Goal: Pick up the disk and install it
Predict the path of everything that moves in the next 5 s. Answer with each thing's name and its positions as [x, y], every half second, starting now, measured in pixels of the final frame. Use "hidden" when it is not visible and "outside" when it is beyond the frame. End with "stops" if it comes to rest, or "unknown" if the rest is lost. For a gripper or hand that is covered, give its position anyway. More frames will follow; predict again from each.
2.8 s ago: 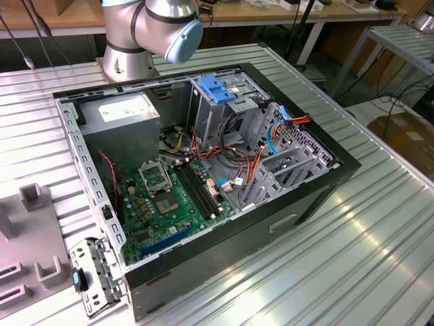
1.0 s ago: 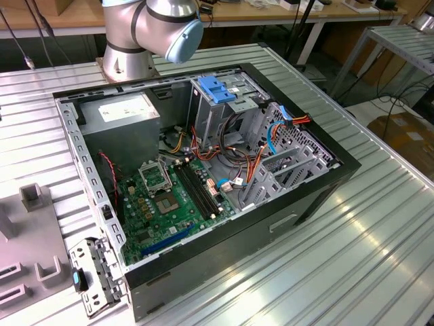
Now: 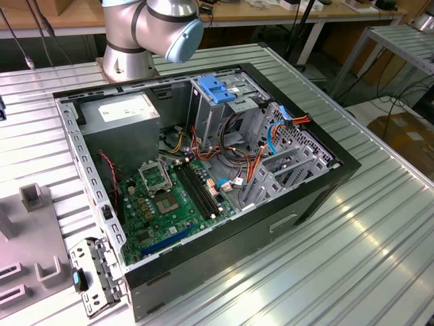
hard disk in blue caddy: [2, 109] [3, 108] [4, 106] [5, 103] [6, 100] [7, 97] [7, 95] [8, 92] [9, 90] [9, 88] [10, 86]

